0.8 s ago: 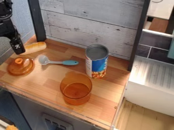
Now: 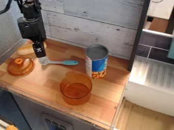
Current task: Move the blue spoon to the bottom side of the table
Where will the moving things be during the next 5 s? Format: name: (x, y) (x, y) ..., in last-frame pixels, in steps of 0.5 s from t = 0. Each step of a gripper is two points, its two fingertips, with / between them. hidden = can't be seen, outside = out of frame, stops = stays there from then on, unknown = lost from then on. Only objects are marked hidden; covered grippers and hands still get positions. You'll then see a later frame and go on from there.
spoon with blue handle: (57, 62) (57, 62) (57, 62) (58, 61) (53, 61) (46, 62) (36, 64) (32, 70) (33, 78) (35, 81) (36, 82)
black robot gripper: (42, 57)/(41, 46) (57, 63)/(57, 52) (64, 65)/(66, 56) (68, 64)/(69, 59) (64, 63)/(65, 59) (58, 63)/(59, 59) (47, 67)/(48, 62) (42, 74)/(44, 69) (43, 84)/(45, 78) (45, 87)/(47, 81) (44, 88)/(48, 78)

